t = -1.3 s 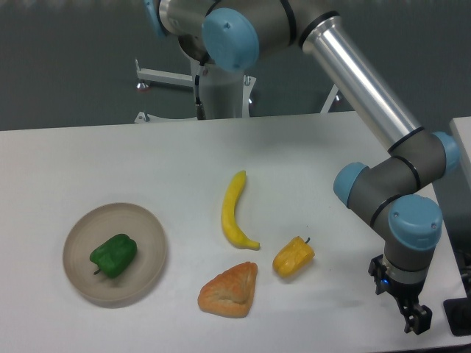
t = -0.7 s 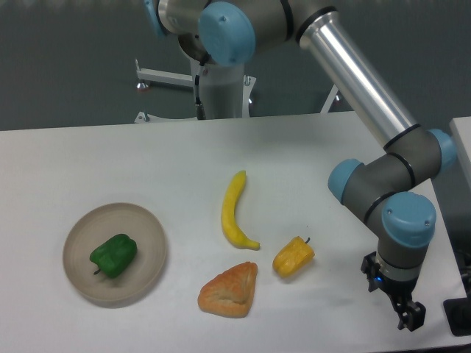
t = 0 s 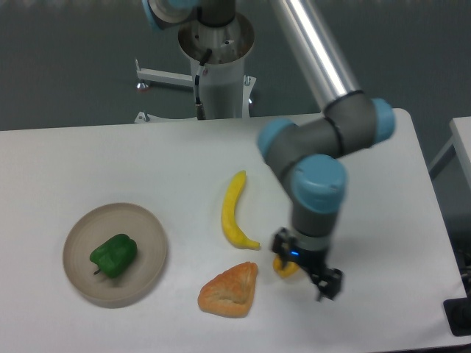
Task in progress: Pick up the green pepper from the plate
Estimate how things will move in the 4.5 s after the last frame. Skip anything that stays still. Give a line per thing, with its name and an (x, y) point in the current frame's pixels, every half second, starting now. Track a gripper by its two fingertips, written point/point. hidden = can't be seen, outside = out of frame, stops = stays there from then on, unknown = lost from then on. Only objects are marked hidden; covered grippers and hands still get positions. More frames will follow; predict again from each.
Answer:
green pepper: (114, 255) (114, 255) (114, 255) (114, 255) (114, 255) (114, 255) (112, 257) (115, 257) (168, 256) (231, 253)
gripper: (322, 296)/(288, 268) (233, 270)/(194, 252) (180, 257)/(141, 242) (150, 253)/(112, 238) (140, 254)/(104, 237) (135, 257)/(100, 240) (126, 256)/(107, 246) (123, 256)/(109, 247) (172, 253)/(158, 245) (248, 252)/(234, 244)

